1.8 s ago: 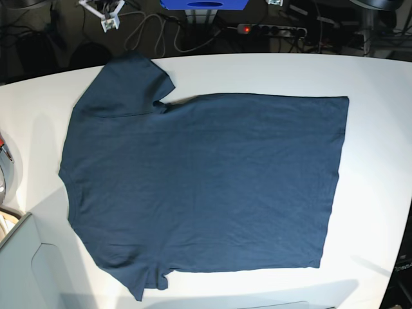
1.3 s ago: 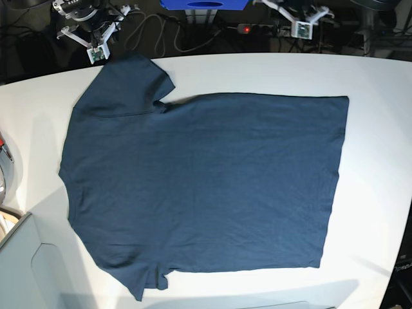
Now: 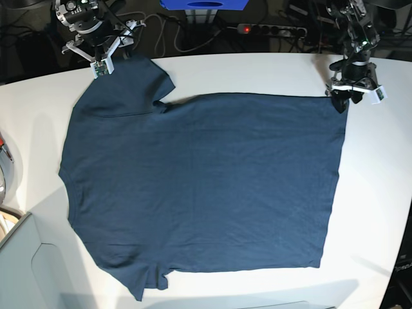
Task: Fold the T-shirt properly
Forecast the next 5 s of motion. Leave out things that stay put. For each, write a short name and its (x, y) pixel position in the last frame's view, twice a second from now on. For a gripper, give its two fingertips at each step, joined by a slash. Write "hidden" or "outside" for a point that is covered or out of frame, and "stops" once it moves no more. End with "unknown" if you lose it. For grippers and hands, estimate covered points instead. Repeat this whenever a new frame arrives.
dark blue T-shirt: (195, 179) (195, 179) (195, 178) (195, 178) (195, 178) (192, 171) (191, 167) (191, 179) (192, 196) (195, 203) (196, 204)
robot's left gripper: (358, 94)/(345, 102) (351, 97)/(350, 97) (349, 94)/(348, 94) (347, 91)/(346, 92) (347, 90)/(346, 91) (347, 86)/(346, 87) (351, 82)/(350, 83) (359, 101)/(358, 102) (363, 133)/(362, 134) (366, 156)/(366, 157) (352, 175)/(352, 176)
robot's right gripper: (119, 64)/(99, 68) (119, 64)/(99, 68) (114, 81)/(91, 84) (103, 86)/(82, 88) (107, 85)/(92, 88) (83, 85)/(82, 85) (69, 96)/(68, 96) (65, 121)/(64, 121) (76, 169)/(75, 169) (86, 200)/(85, 200) (81, 208)/(80, 209)

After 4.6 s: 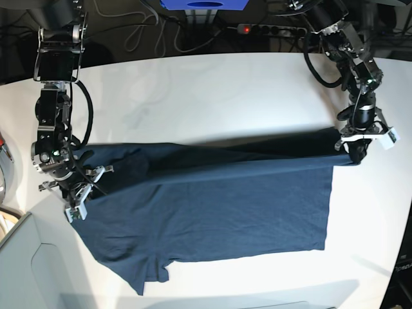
dark blue T-shirt: (196, 203) (196, 204) (195, 204) (195, 204) (194, 204) (194, 204) (195, 204) (194, 206) (191, 214) (189, 208) (187, 201)
robot's left gripper: (364, 158)/(363, 158) (352, 176)/(351, 176) (352, 175)/(350, 176) (359, 152)/(342, 163) (349, 136)/(335, 148) (339, 144)/(339, 145) (342, 144)/(342, 145) (349, 153)/(349, 154) (362, 178)/(362, 178) (361, 179)/(360, 180) (353, 158)/(352, 159)
robot's right gripper: (83, 202)/(82, 202) (81, 208)/(80, 209) (84, 208)/(79, 208) (86, 197)/(67, 200) (87, 184)/(68, 188) (61, 163)/(44, 166) (61, 164)/(45, 165) (55, 162)/(53, 162) (39, 216)/(37, 216) (44, 215)/(42, 215) (41, 169)/(39, 170)

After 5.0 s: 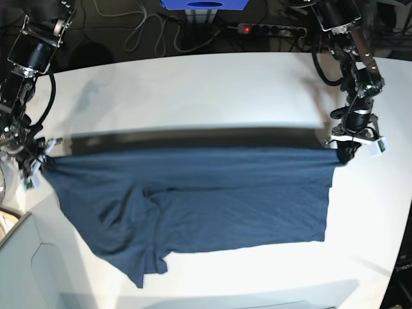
dark blue T-shirt: (187, 201) (188, 167) (190, 138) (191, 130) stops
robot's left gripper: (353, 158)/(352, 159) (346, 107)/(345, 107) (349, 69)/(349, 69) (354, 60)/(343, 66) (385, 100)/(367, 110) (369, 163)/(352, 172) (350, 182)/(332, 189) (342, 183)/(341, 184) (341, 182)/(341, 182) (341, 178)/(340, 178) (341, 178)/(340, 178)
robot's right gripper: (41, 169)/(39, 170) (46, 128)/(44, 129) (44, 98)/(42, 98) (49, 89)/(38, 94) (34, 114)/(14, 121) (48, 117)/(28, 125) (49, 117)/(28, 125) (46, 132)/(26, 139) (72, 198)/(53, 202) (91, 210)/(74, 212) (87, 200)/(80, 200)

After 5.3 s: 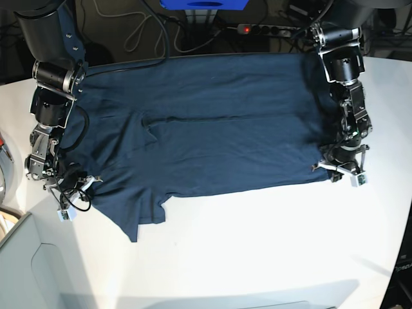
dark blue T-shirt: (191, 130) (189, 128) (188, 117) (185, 106) (185, 106) (185, 105) (185, 105) (185, 105) (185, 105) (187, 103) (190, 101)
robot's left gripper: (341, 178)/(340, 178) (344, 179)/(343, 179) (351, 159)/(350, 159) (350, 134)/(349, 134) (346, 127)/(345, 127) (347, 124)/(340, 126) (339, 121)/(339, 121) (341, 121)/(340, 121) (343, 125)/(343, 125) (343, 126)/(343, 126) (346, 133)/(346, 133)
robot's right gripper: (84, 200)/(83, 200) (75, 195)/(74, 195) (67, 161)/(66, 162) (60, 135)/(58, 135) (65, 132)/(45, 138) (56, 161)/(32, 168) (79, 175)/(56, 183) (95, 185)/(74, 193) (99, 182)/(86, 186) (71, 185)/(71, 186) (61, 149)/(60, 150)

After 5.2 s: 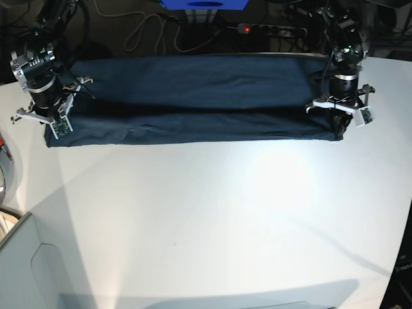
robot's left gripper: (347, 133)/(347, 133) (347, 131)/(346, 131) (344, 122)/(344, 122) (338, 108)/(337, 108) (337, 107)/(336, 107) (345, 104)/(328, 111) (345, 104)/(328, 111) (345, 104)/(328, 111) (345, 104)/(328, 111) (345, 104)/(328, 111) (355, 106)/(337, 114)
robot's right gripper: (56, 130)/(55, 131) (61, 93)/(60, 93) (58, 85)/(57, 86) (59, 86)/(58, 86) (58, 92)/(51, 95) (60, 113)/(35, 119) (68, 109)/(51, 113) (59, 119)/(58, 120) (54, 131)/(53, 131) (57, 129)/(38, 133) (74, 119)/(52, 124)

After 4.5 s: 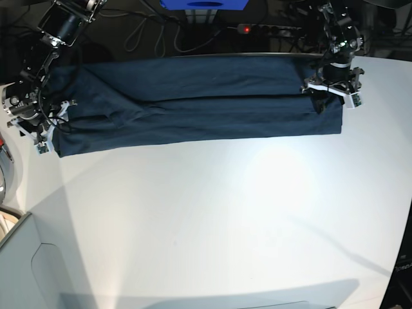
dark blue T-shirt: (193, 101) (193, 101) (195, 102) (195, 102) (195, 102) (188, 103) (182, 104) (171, 106) (156, 106) (153, 107) (151, 108)
robot's left gripper: (345, 104)/(328, 111) (355, 106)/(337, 114) (350, 98)/(333, 106) (351, 97)/(334, 105) (357, 96)/(341, 105) (345, 97)/(338, 101) (341, 103)/(339, 104) (258, 115)/(256, 115) (192, 116)/(189, 115) (181, 126)/(178, 125) (172, 121)/(169, 120)
robot's right gripper: (57, 129)/(38, 133) (74, 119)/(52, 124) (87, 116)/(65, 122) stops

